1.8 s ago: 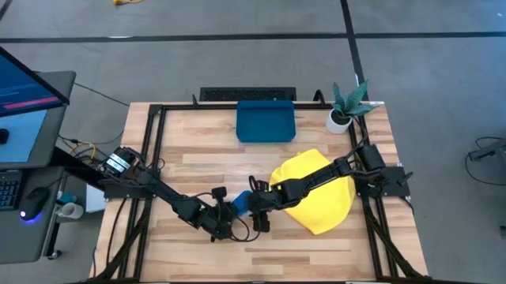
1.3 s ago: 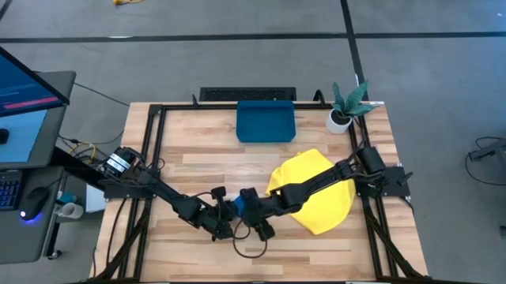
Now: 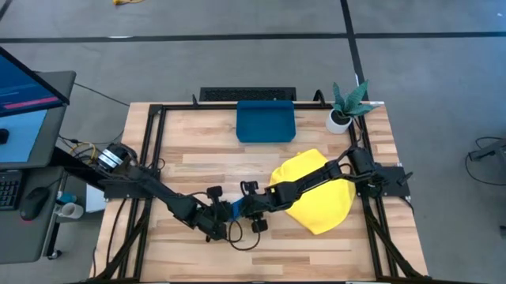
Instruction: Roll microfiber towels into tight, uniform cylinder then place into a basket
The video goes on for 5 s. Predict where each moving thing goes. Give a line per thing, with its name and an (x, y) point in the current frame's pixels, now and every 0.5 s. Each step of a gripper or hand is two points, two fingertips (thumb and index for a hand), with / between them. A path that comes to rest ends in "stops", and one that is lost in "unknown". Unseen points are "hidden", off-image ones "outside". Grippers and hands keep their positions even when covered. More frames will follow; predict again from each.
rolled blue towel: (240, 207) (236, 209) (238, 172) (246, 145) (255, 121) (259, 131) (260, 133) (262, 135) stops
robot's left gripper: (232, 210)/(232, 210) (218, 208)/(218, 208) (213, 208)/(213, 208) (212, 208)/(212, 208) (212, 208)/(212, 208) (212, 208)/(212, 208) (212, 209)/(212, 209) (212, 209)/(212, 209) (212, 209)/(212, 209) (212, 208)/(212, 208) (221, 202)/(221, 202)
robot's right gripper: (246, 211)/(244, 204) (244, 208)/(243, 205) (245, 176)/(245, 173) (254, 127)/(254, 124) (261, 122)/(262, 120) (263, 135)/(263, 133) (264, 137)/(264, 134) (265, 139)/(266, 130) (273, 141)/(274, 131) (284, 148)/(287, 138) (297, 178)/(300, 167)

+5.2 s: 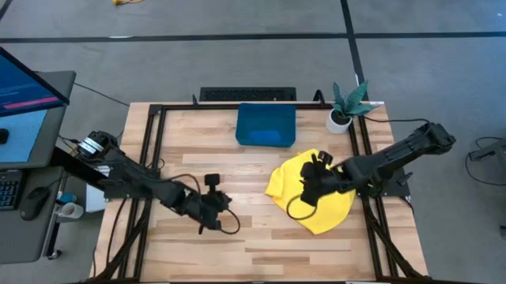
yellow microfiber towel: (313, 191) (313, 191) (313, 191) (313, 191) (313, 191) (313, 191) (311, 191) (308, 190) (294, 190) (288, 190) (287, 189)
robot's left gripper: (231, 199)/(231, 200) (253, 192)/(252, 199) (267, 194)/(265, 201) (273, 193)/(272, 200) (272, 186)/(271, 193) (272, 188)/(271, 195) (271, 187)/(270, 191) (258, 180)/(258, 180) (243, 182)/(243, 182) stops
robot's right gripper: (299, 181)/(304, 170) (303, 170)/(310, 160) (302, 172)/(308, 162) (300, 173)/(307, 162) (300, 173)/(306, 162) (300, 173)/(306, 163) (297, 175)/(304, 165) (298, 186)/(303, 175) (285, 215)/(287, 202) (271, 231)/(272, 219) (272, 224)/(274, 213)

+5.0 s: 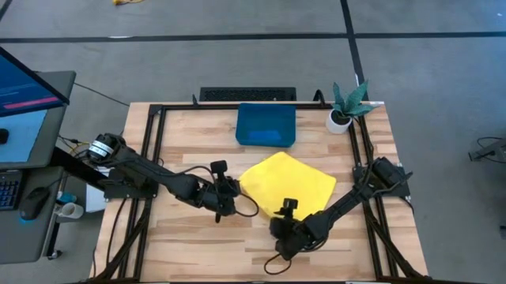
yellow microfiber towel: (287, 189) (285, 180) (280, 174) stops
robot's left gripper: (240, 182)/(240, 182) (235, 173)/(235, 173) (230, 169)/(230, 169) (231, 173)/(231, 173) (231, 173)/(231, 173) (231, 175)/(231, 175) (231, 175)/(231, 175) (231, 175)/(231, 175) (231, 175)/(231, 175) (236, 172)/(236, 172) (238, 170)/(238, 170)
robot's right gripper: (272, 224)/(274, 213) (292, 213)/(297, 203) (311, 212)/(316, 203) (307, 212)/(310, 205) (303, 209)/(306, 203) (306, 204)/(309, 197) (307, 209)/(310, 202) (284, 227)/(284, 220) (286, 218)/(287, 212) (307, 206)/(308, 201) (316, 209)/(317, 205)

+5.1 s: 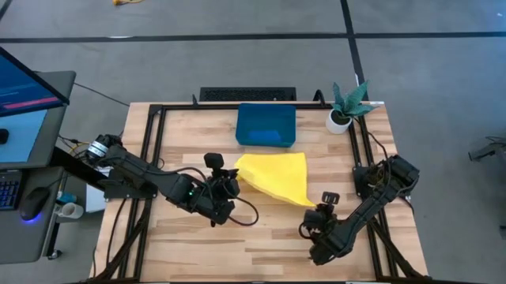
yellow microfiber towel: (277, 177) (275, 178) (273, 178) (270, 181) (262, 190) (259, 185) (257, 174) (256, 176) (255, 177) (251, 196) (248, 211)
robot's left gripper: (238, 170)/(238, 170) (238, 171)/(238, 171) (233, 169)/(233, 169) (226, 168)/(226, 168) (211, 171)/(211, 171) (213, 143)/(213, 143) (213, 154)/(213, 154) (209, 137)/(209, 137) (205, 153)/(205, 153) (193, 205)/(193, 205) (194, 229)/(194, 229)
robot's right gripper: (316, 210)/(318, 205) (306, 214)/(308, 209) (303, 209)/(303, 208) (309, 200)/(309, 200) (303, 185)/(303, 185) (303, 166)/(303, 166) (301, 157)/(301, 157) (300, 150)/(300, 150) (298, 158)/(298, 158) (300, 222)/(300, 222) (296, 242)/(296, 242)

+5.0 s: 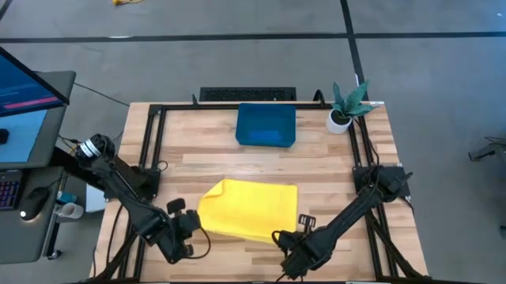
yellow microfiber towel: (248, 211) (249, 205) (251, 202) (252, 200) (253, 200) (253, 200) (253, 200) (253, 200) (253, 200) (254, 200) (256, 203)
person's hand: outside outside outside outside outside (490, 122)/(480, 121) (471, 55)/(463, 61) outside outside outside (404, 12)/(400, 13)
robot's left gripper: (194, 229)/(194, 229) (199, 204)/(199, 204) (202, 192)/(202, 192) (203, 183)/(203, 183) (205, 183)/(205, 183) (203, 178)/(206, 183) (208, 185)/(211, 190) (217, 189)/(219, 195) (219, 193)/(221, 199) (219, 198)/(221, 203) (219, 201)/(221, 206)
robot's right gripper: (296, 242)/(296, 242) (294, 211)/(294, 211) (293, 202)/(293, 202) (294, 195)/(294, 195) (294, 195)/(294, 195) (292, 194)/(292, 194) (290, 196)/(293, 191) (300, 195)/(304, 187) (283, 215)/(284, 209) (279, 212)/(280, 208) (291, 219)/(291, 216)

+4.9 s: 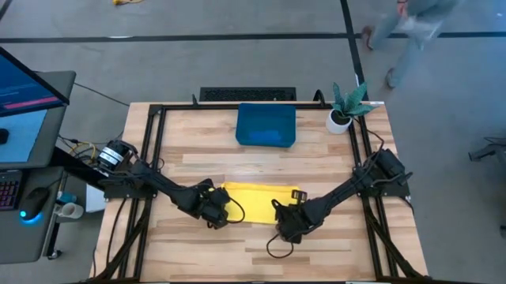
yellow microfiber towel: (256, 203) (258, 204) (269, 208) (269, 206) (262, 198) (254, 189) (251, 185) stops
robot's left gripper: (219, 201)/(221, 206) (208, 203)/(210, 208) (215, 202)/(217, 208) (233, 211)/(234, 217) (234, 212)/(234, 218) (215, 171)/(216, 175) (237, 193)/(237, 196) (257, 199)/(257, 202) (243, 211)/(243, 214) (254, 200)/(254, 204) (250, 202)/(250, 205)

